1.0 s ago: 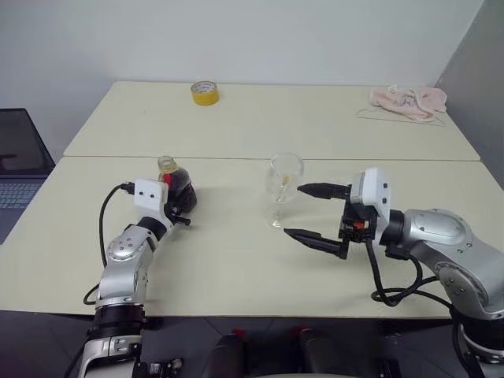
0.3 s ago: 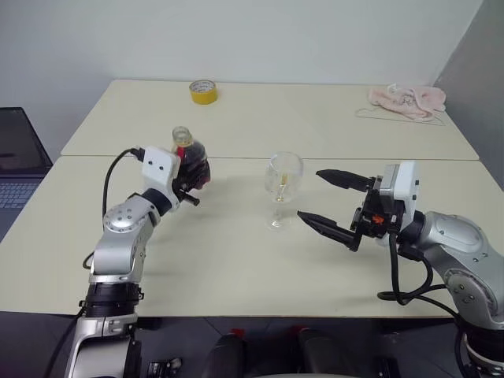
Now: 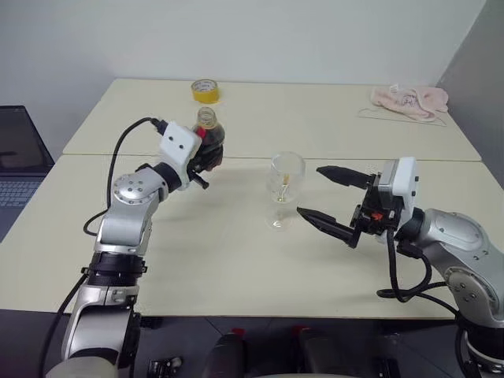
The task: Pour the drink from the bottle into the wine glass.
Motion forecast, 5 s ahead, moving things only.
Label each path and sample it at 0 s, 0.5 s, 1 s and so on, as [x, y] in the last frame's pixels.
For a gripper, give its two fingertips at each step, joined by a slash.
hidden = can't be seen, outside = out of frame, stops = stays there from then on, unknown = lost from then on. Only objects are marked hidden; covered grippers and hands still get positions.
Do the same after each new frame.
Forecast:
plastic bottle of dark drink: [209, 142] [244, 138] [255, 132] [259, 133] [261, 133] [263, 128] [264, 126] stops
left gripper: [197, 135]/[223, 148] [235, 130]/[255, 147] [249, 121]/[265, 142] [254, 120]/[264, 143] [257, 118]/[263, 143] [263, 115]/[263, 140] [266, 112]/[263, 138] stops
right gripper: [316, 169]/[296, 209] [315, 175]/[295, 211] [313, 173]/[292, 209] [312, 171]/[291, 206] [310, 172]/[289, 207] [308, 174]/[287, 208] [308, 175]/[287, 209] stops

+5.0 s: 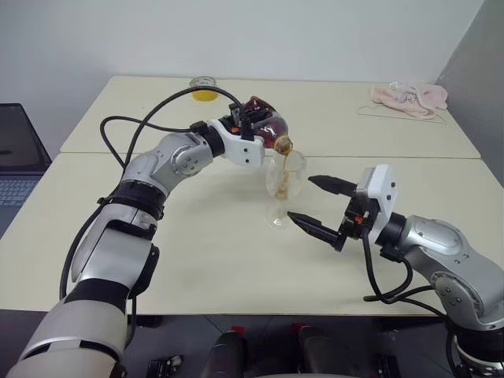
plastic bottle of dark drink: [265, 123] [265, 123] [264, 123] [264, 122] [264, 122] [261, 123] [239, 132] [190, 152] [181, 159] [172, 166] [169, 169]
left gripper: [269, 112]/[262, 137] [269, 112]/[262, 137] [268, 111]/[261, 136] [268, 111]/[261, 136] [267, 111]/[262, 136] [262, 110]/[261, 135] [231, 121]/[246, 142] [176, 153]/[205, 159] [167, 160]/[197, 165] [157, 168]/[188, 170] [151, 172]/[187, 174]
right gripper: [308, 178]/[287, 213] [320, 168]/[299, 203] [319, 170]/[298, 205] [319, 171]/[298, 207] [319, 174]/[299, 209] [319, 175]/[299, 210] [316, 176]/[295, 211] [308, 181]/[287, 216] [303, 183]/[282, 219] [297, 184]/[278, 221] [297, 186]/[277, 224]

